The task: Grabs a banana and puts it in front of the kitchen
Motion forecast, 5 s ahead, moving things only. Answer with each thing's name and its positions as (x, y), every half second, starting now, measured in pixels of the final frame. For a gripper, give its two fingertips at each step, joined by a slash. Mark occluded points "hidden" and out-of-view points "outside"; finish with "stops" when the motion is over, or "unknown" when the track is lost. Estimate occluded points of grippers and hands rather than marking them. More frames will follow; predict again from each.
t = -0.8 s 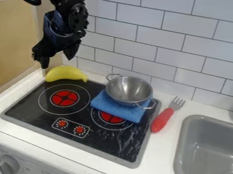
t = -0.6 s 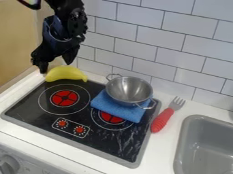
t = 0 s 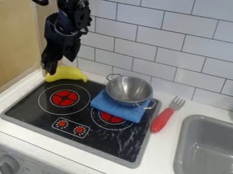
yellow toy banana: (66, 73) (66, 73) (65, 73) (66, 72) (65, 72) (64, 67) (58, 48) (44, 66) (40, 93) (40, 105) (39, 108)
black robot gripper: (52, 74)/(72, 61) (56, 73)/(69, 59) (60, 76)/(71, 62) (61, 77)/(69, 68) (61, 76)/(67, 69) (60, 72)/(65, 65) (53, 55)/(60, 46) (38, 72)/(46, 63) (33, 100)/(41, 91) (32, 111)/(41, 101) (28, 118)/(46, 101)

